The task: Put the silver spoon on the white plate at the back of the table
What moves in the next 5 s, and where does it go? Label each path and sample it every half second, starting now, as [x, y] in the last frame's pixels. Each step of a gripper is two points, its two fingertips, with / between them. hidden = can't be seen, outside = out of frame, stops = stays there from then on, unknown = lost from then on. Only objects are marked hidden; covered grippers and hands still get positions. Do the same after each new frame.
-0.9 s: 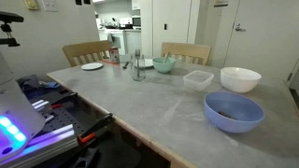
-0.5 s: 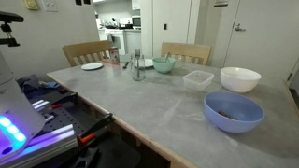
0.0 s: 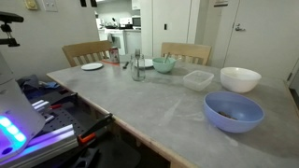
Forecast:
gripper: [95, 6]/[85, 6] [108, 19]/[95, 19] [121, 32]/[109, 32] [126, 46]/[115, 45] [127, 45]/[116, 45] [131, 46]/[119, 46] [132, 53]/[121, 52] [128, 59]/[117, 56] [128, 62]/[117, 60] [131, 64]/[119, 63] [131, 65]/[119, 64]

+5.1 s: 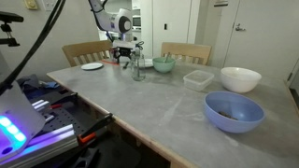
silver spoon: [126, 65] [126, 65] [126, 65] [126, 65] [125, 66] [126, 65] [129, 62] [132, 59] [137, 60] [142, 62] [145, 63]
gripper: [130, 65]/[119, 64] [131, 65]/[119, 64] [130, 65]/[121, 64] [129, 65]/[121, 64] [127, 65]/[122, 65] [128, 66]/[126, 66] [129, 62]/[127, 61] [132, 57]/[131, 57] [140, 57]/[138, 57] [145, 63]/[144, 63] [145, 63]/[143, 62]

